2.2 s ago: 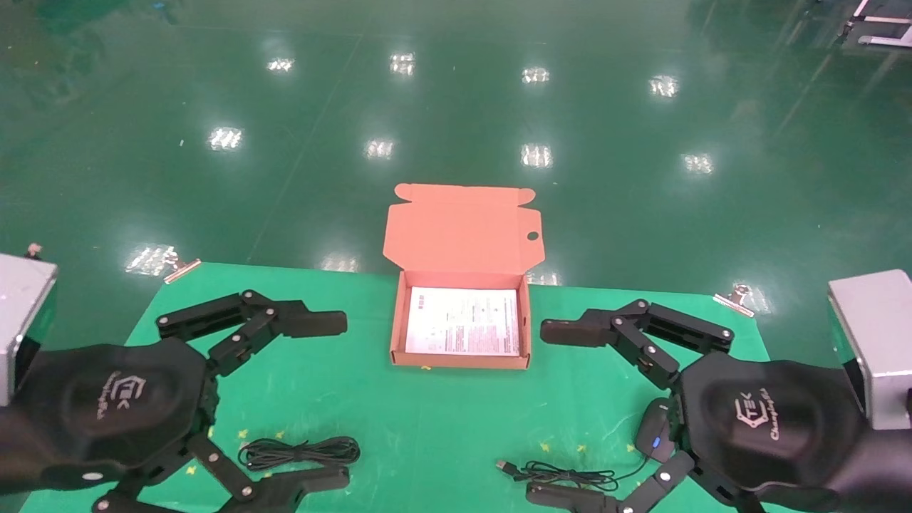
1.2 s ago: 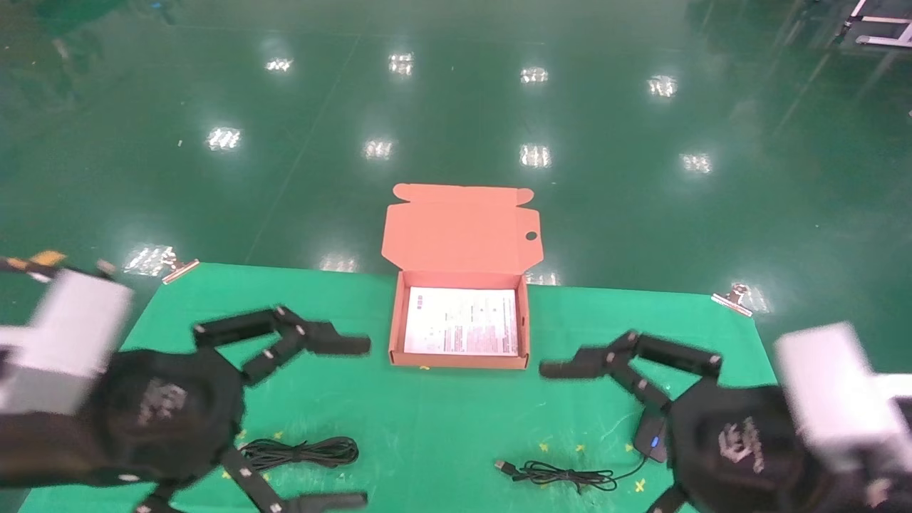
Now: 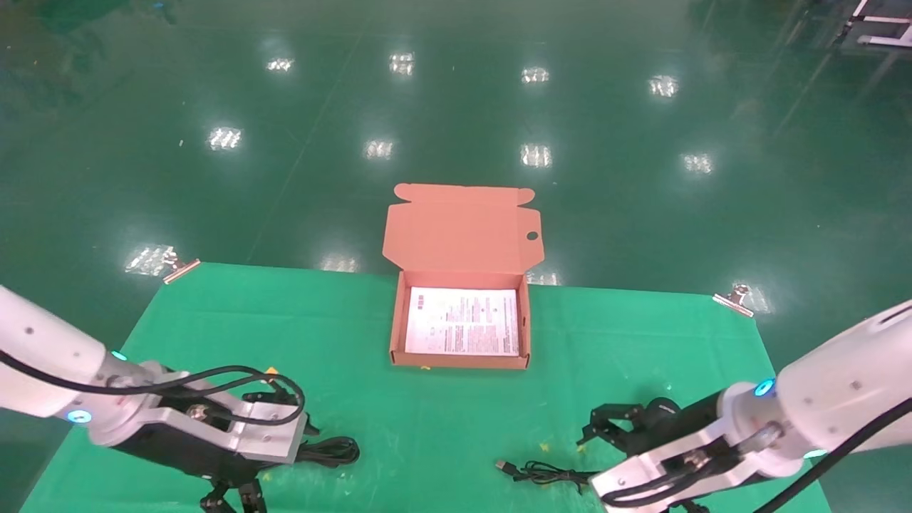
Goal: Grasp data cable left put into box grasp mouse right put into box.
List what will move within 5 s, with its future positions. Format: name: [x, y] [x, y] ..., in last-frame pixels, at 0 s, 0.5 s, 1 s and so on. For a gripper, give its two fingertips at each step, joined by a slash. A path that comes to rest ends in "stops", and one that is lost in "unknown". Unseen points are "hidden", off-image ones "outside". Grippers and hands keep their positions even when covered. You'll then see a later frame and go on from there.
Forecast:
black coiled data cable: [299, 453] [299, 453] [299, 453] [299, 453] [299, 453] [294, 430] [283, 385] [273, 341] [296, 240] [335, 170] [298, 189]
black wired mouse: [660, 429] [660, 429] [660, 429] [660, 429] [660, 429] [654, 415] [642, 388] [631, 362] [550, 266] [497, 187] [481, 217]
robot's left gripper: outside/[316, 447] [301, 492]/[310, 431] [307, 486]/[309, 430] [301, 490]/[302, 435] [301, 488]/[303, 436] [305, 480]/[305, 446] [306, 467]/[306, 456] [274, 393]/[275, 386] [302, 233]/[302, 227] [327, 181]/[327, 174] [280, 203]/[280, 197]
robot's right gripper: outside/[587, 453] [597, 511]/[570, 449] [586, 505]/[563, 446] [592, 501]/[571, 444] [591, 498]/[571, 447] [585, 488]/[572, 456] [581, 473]/[577, 465] [607, 365]/[606, 361] [531, 183]/[531, 179] [474, 109]/[473, 105] [453, 154]/[452, 150]

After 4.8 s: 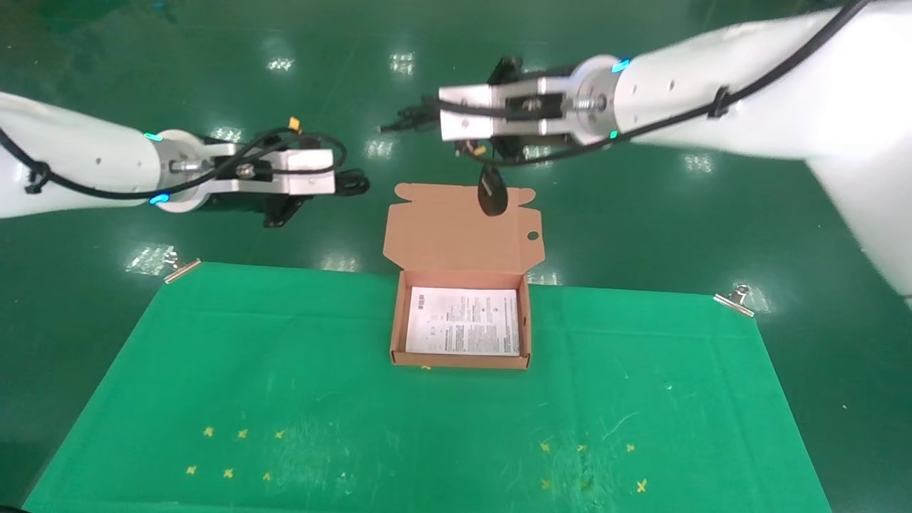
black coiled data cable: [315, 184] [276, 196] [278, 195] [278, 195] [278, 195] [298, 204] [393, 246] [451, 288] [464, 302] [472, 303] [475, 314]
black wired mouse: [492, 191] [461, 263] [437, 309] [450, 336] [446, 339] [459, 341] stops
robot's left gripper: [297, 196]/[297, 189] [266, 208]/[266, 202] [266, 209]/[265, 202] [266, 209]/[265, 202] [265, 209]/[265, 203] [292, 216]/[292, 210] [384, 253]/[384, 248] [441, 293]/[441, 287] [459, 306]/[459, 300] [465, 306]/[466, 299] [451, 291]/[452, 274]
robot's right gripper: [460, 132]/[460, 128] [431, 203]/[431, 200] [410, 264]/[409, 261] [439, 287]/[439, 284] [446, 289]/[446, 285] [459, 279]/[461, 264] [538, 229]/[541, 194] [607, 197]/[614, 146] [634, 197]/[641, 142] [640, 198]/[646, 142] [632, 185]/[640, 129]

